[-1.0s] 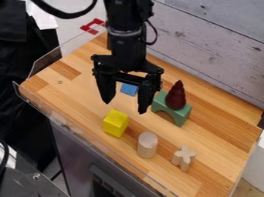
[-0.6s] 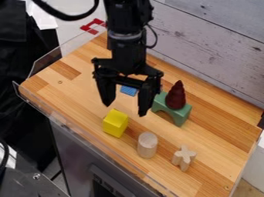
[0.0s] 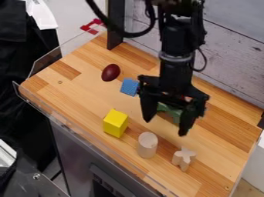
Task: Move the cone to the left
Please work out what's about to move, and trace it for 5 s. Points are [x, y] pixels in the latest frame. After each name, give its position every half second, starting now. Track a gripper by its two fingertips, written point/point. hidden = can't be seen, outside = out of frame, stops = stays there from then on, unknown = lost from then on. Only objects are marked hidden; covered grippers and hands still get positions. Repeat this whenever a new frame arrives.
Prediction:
dark red ridged cone: [176, 96] [176, 96] [176, 96] [176, 96] [176, 96] [175, 96] [174, 95] [171, 84] [181, 88] [188, 117] [199, 137]
black robot gripper: [147, 122]/[181, 136] [148, 103]/[183, 116] [151, 98]/[187, 110] [155, 93]/[190, 105] [157, 90]/[192, 102] [163, 93]/[184, 99] [165, 94]/[180, 99] [161, 83]/[177, 88] [170, 87]/[188, 93] [178, 116]/[196, 124] [190, 134]/[208, 144]

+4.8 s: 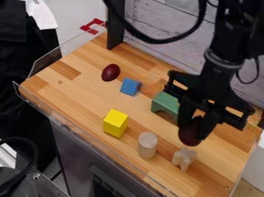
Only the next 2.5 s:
dark red ridged cone: [191, 132] [210, 144] [220, 149] [220, 151] [221, 154] [221, 154]
black robot gripper: [182, 130]/[200, 139] [201, 141]/[219, 151] [212, 146]/[229, 156] [203, 140]/[231, 155] [195, 134]/[234, 153] [187, 102]/[228, 118]

